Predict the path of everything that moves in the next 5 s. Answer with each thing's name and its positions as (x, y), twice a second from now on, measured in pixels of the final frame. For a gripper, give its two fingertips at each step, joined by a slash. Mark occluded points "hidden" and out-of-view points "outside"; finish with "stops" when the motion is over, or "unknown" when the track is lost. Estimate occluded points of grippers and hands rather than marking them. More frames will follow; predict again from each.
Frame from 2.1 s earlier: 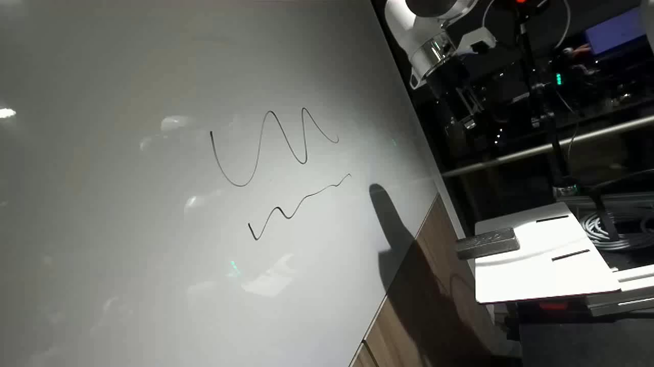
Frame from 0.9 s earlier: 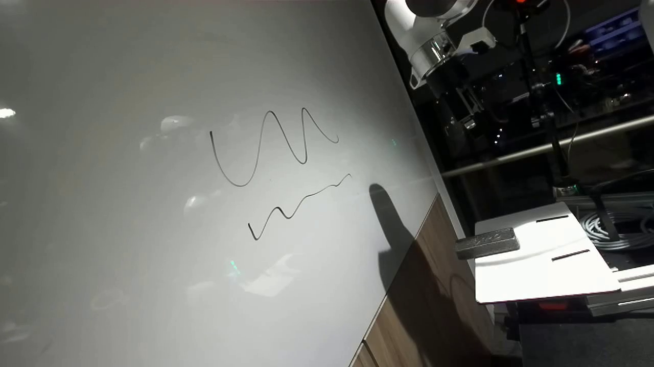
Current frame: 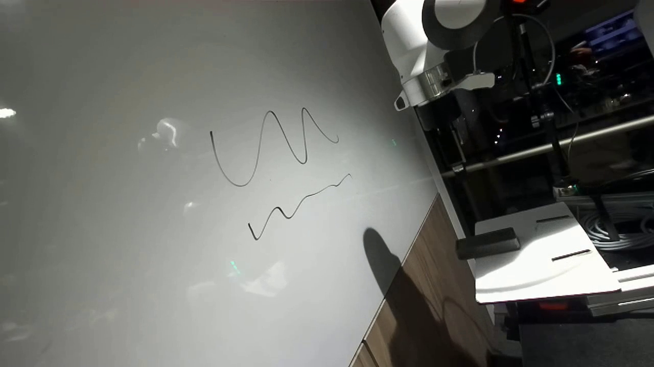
black whiteboard eraser: (487, 244) (487, 244) (487, 244) (487, 244) (487, 244) (487, 244) (487, 244) (487, 244) (487, 245) (487, 246) (474, 241)
gripper: (462, 166)/(464, 180) (462, 179)/(465, 198) (467, 183)/(472, 203) (478, 186)/(480, 206) (481, 206)/(484, 227) (492, 218)/(496, 240) (492, 217)/(498, 239) (492, 219)/(499, 242) (491, 223)/(499, 246) (493, 229)/(501, 252) (495, 239)/(501, 253)

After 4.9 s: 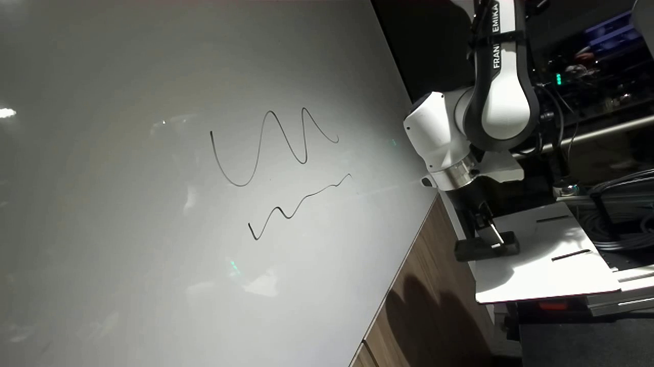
black whiteboard eraser: (486, 247) (441, 224) (396, 202) (316, 167) (250, 124) (228, 128) (222, 149) (218, 169) (244, 167) (285, 131) (304, 106)
gripper: (495, 238)/(501, 252) (489, 239)/(495, 253) (424, 203)/(428, 217) (333, 162)/(332, 177) (273, 123)/(267, 137) (236, 116)/(228, 130) (243, 140)/(236, 155) (237, 175)/(231, 192) (258, 175)/(252, 192) (297, 135)/(292, 149) (316, 108)/(311, 120)

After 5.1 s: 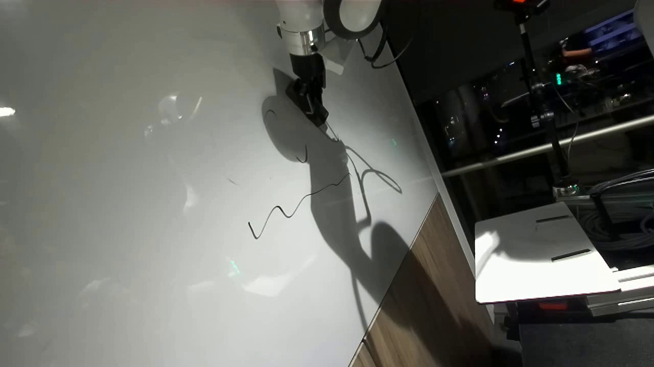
black whiteboard eraser: (307, 103) (291, 117) (274, 132) (256, 157) (246, 190) (263, 191) (302, 156) (326, 132) (334, 129) (330, 133) (320, 139)
gripper: (317, 106)/(312, 119) (314, 111)/(308, 124) (286, 137)/(281, 151) (270, 157)/(264, 173) (260, 192)/(255, 211) (275, 192)/(272, 210) (312, 157)/(310, 172) (336, 132)/(334, 145) (344, 130)/(341, 142) (345, 130)/(342, 142) (330, 140)/(327, 153)

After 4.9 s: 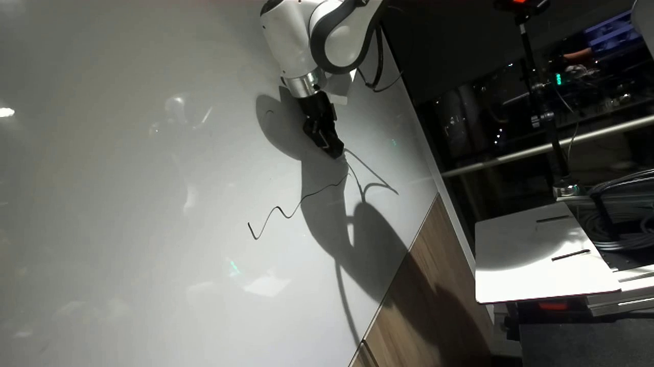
black whiteboard eraser: (323, 138) (302, 147) (273, 141) (276, 113) (279, 85) (291, 87) (317, 115) (327, 124) (333, 128) (333, 126) (331, 121)
gripper: (333, 138)/(330, 151) (313, 149)/(310, 163) (287, 143)/(283, 157) (279, 106)/(275, 119) (293, 76)/(288, 88) (302, 89)/(298, 101) (330, 118)/(326, 130) (337, 127)/(332, 138) (343, 131)/(339, 142) (343, 128)/(340, 139) (341, 121)/(338, 132)

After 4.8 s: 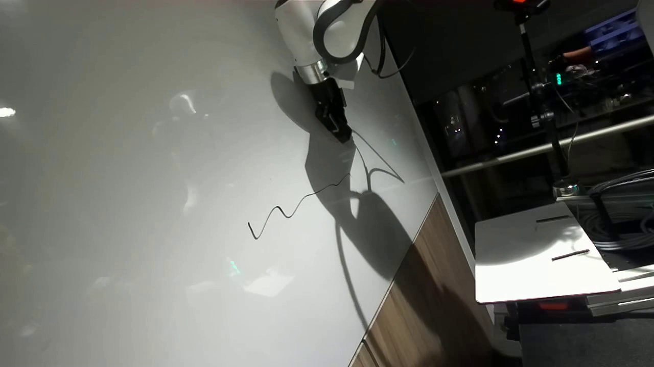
black whiteboard eraser: (333, 123) (327, 119) (326, 119) (325, 120) (327, 122) (328, 125) (318, 124) (311, 120) (304, 116) (313, 133) (337, 185)
gripper: (343, 124)/(340, 135) (338, 120)/(333, 131) (335, 121)/(330, 132) (336, 121)/(330, 132) (338, 125)/(332, 136) (339, 127)/(334, 138) (328, 127)/(322, 138) (314, 116)/(309, 127) (314, 119)/(309, 131) (323, 134)/(318, 145) (346, 185)/(342, 197)

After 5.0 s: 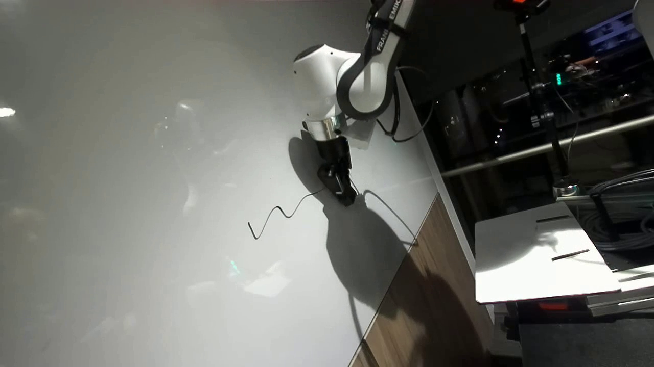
black whiteboard eraser: (337, 185) (345, 182) (353, 172) (346, 170) (329, 177) (295, 192) (275, 211) (250, 234) (246, 233) (254, 212) (268, 194)
gripper: (346, 185)/(342, 197) (356, 196)/(353, 208) (361, 175)/(357, 185) (362, 160)/(357, 170) (340, 181)/(335, 192) (306, 195)/(302, 208) (289, 209)/(286, 225) (266, 236)/(262, 255) (261, 236)/(258, 256) (267, 215)/(264, 233) (290, 185)/(287, 200)

